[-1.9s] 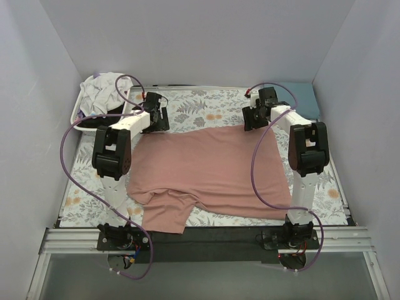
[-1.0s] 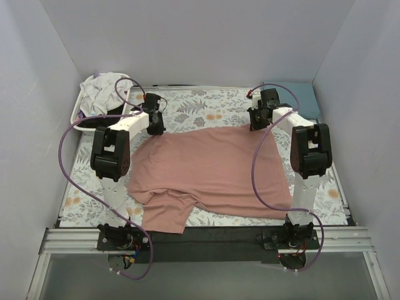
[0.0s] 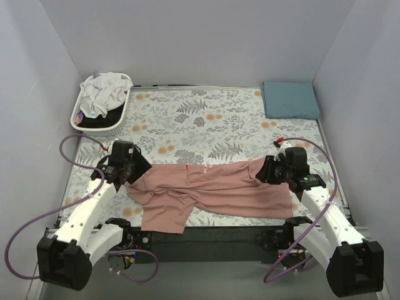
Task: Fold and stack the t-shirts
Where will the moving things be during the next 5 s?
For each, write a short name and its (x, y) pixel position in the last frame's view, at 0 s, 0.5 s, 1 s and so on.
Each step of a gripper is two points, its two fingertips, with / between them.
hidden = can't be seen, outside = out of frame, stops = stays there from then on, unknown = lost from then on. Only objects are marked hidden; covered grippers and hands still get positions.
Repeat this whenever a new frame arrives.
robot's left gripper: (145, 173)/(147, 162) (146, 171)/(151, 162) (150, 166)/(154, 159) (153, 161)/(155, 159) (153, 165)/(154, 163) (152, 166)/(155, 163) (156, 165)/(159, 161) (155, 168)/(157, 165) (156, 162)/(156, 162) (155, 159)/(155, 159) (155, 158)/(155, 158)
robot's right gripper: (256, 175)/(262, 175) (252, 171)/(258, 170) (252, 171)/(257, 171) (252, 171)/(258, 171) (252, 173)/(257, 172) (252, 174)/(257, 173) (252, 173)/(257, 173) (251, 174)/(257, 173) (258, 165)/(264, 165) (252, 167)/(259, 168) (250, 166)/(257, 167)

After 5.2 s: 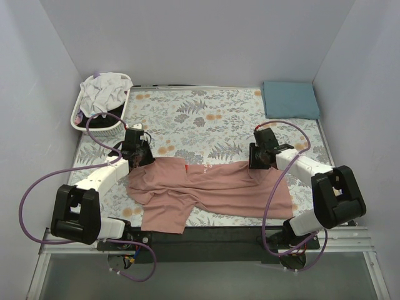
pink t-shirt: (204, 191) (204, 186) (204, 172) (204, 158) (203, 152) (203, 153) (203, 156) (204, 161) stops
robot's left gripper: (155, 158)/(155, 158) (154, 158)/(154, 158) (151, 150)/(151, 150) (143, 92)/(143, 92) (151, 86)/(151, 86) (148, 97)/(148, 97) (141, 100)/(141, 100) (143, 121)/(143, 121) (145, 122)/(145, 122) (146, 121)/(146, 121) (147, 129)/(147, 129)
robot's right gripper: (249, 166)/(256, 166) (249, 165)/(254, 165) (255, 153)/(255, 153) (272, 99)/(272, 99) (269, 99)/(269, 99) (271, 106)/(271, 106) (273, 120)/(273, 120) (274, 129)/(274, 129) (278, 115)/(278, 115) (279, 113)/(279, 113) (278, 130)/(278, 130)

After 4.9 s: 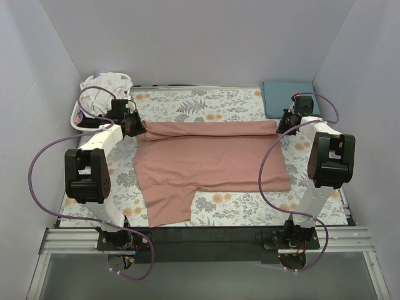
robot's left gripper: (148, 130)/(148, 130) (149, 132)/(149, 132) (155, 134)/(155, 134) (154, 137)/(154, 137) (154, 145)/(154, 145) (157, 154)/(157, 154) (154, 164)/(163, 153) (166, 144)/(174, 134) (175, 142)/(179, 136) (181, 144)/(181, 144) (190, 152)/(191, 151)
robot's right gripper: (279, 131)/(279, 131) (276, 135)/(280, 136) (276, 136)/(285, 139) (269, 141)/(278, 143) (262, 142)/(271, 144) (261, 142)/(270, 144) (259, 145)/(267, 147) (247, 152)/(255, 153) (246, 159)/(254, 160) stops

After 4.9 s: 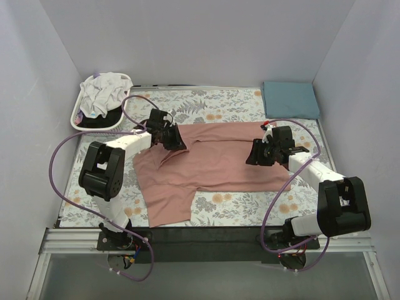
robot's left gripper: (188, 147)/(188, 147) (187, 165)/(194, 156) (169, 142)/(170, 140) (165, 164)/(166, 163) (158, 156)/(159, 153) (152, 132)/(153, 130) (150, 127)/(151, 124) (150, 127)/(153, 118) (143, 167)/(146, 157) (140, 183)/(143, 177) (143, 178)/(143, 178)
robot's right gripper: (246, 161)/(254, 161) (243, 161)/(251, 161) (199, 134)/(203, 133) (180, 152)/(182, 152) (203, 144)/(206, 144) (258, 124)/(263, 125) (265, 128)/(269, 130) (268, 123)/(274, 126) (256, 165)/(264, 165) (261, 167)/(271, 168) (266, 174)/(280, 176)

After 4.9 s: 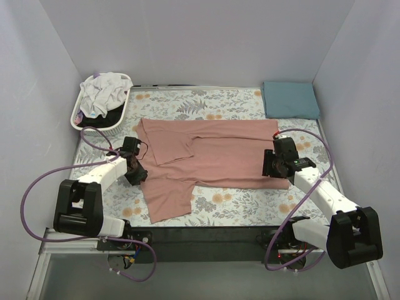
pink t-shirt: (205, 159) (205, 159) (205, 159) (205, 160) (205, 161) (205, 159) (204, 154) (204, 150) stops
robot's left gripper: (142, 181)/(143, 178) (143, 178)/(143, 178) (143, 178)/(143, 178) (143, 179)/(143, 179) (140, 174)/(140, 174) (140, 174)/(140, 174) (143, 156)/(143, 156) (144, 154)/(144, 154) (143, 150)/(143, 150) (140, 154)/(143, 145) (148, 169)/(155, 156)
robot's right gripper: (264, 171)/(276, 172) (283, 181)/(294, 186) (281, 184)/(289, 190) (288, 188)/(288, 188) (292, 185)/(292, 185) (292, 175)/(292, 175) (289, 158)/(289, 158) (287, 152)/(287, 152) (285, 150)/(285, 150) (280, 148)/(287, 152) (263, 149)/(276, 151)

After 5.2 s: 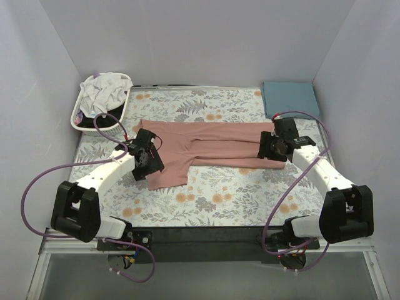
pink t-shirt: (204, 148) (204, 148) (206, 146) (207, 145) (208, 144) (208, 144) (208, 144) (210, 148) (214, 155) (217, 162) (217, 162)
robot's left gripper: (150, 178)/(157, 166) (150, 188)/(154, 182) (157, 166)/(157, 166) (160, 127)/(160, 127) (162, 114)/(162, 113) (150, 130)/(156, 118) (136, 158)/(141, 144) (136, 159)/(137, 159) (139, 185)/(140, 180) (145, 160)/(147, 153) (166, 158)/(166, 156)
robot's right gripper: (259, 155)/(272, 157) (257, 170)/(271, 171) (255, 169)/(268, 170) (244, 160)/(253, 160) (233, 157)/(240, 157) (250, 151)/(259, 152) (262, 158)/(269, 161) (267, 158)/(273, 163) (289, 170)/(295, 177) (234, 142)/(240, 143) (196, 140)/(201, 140)

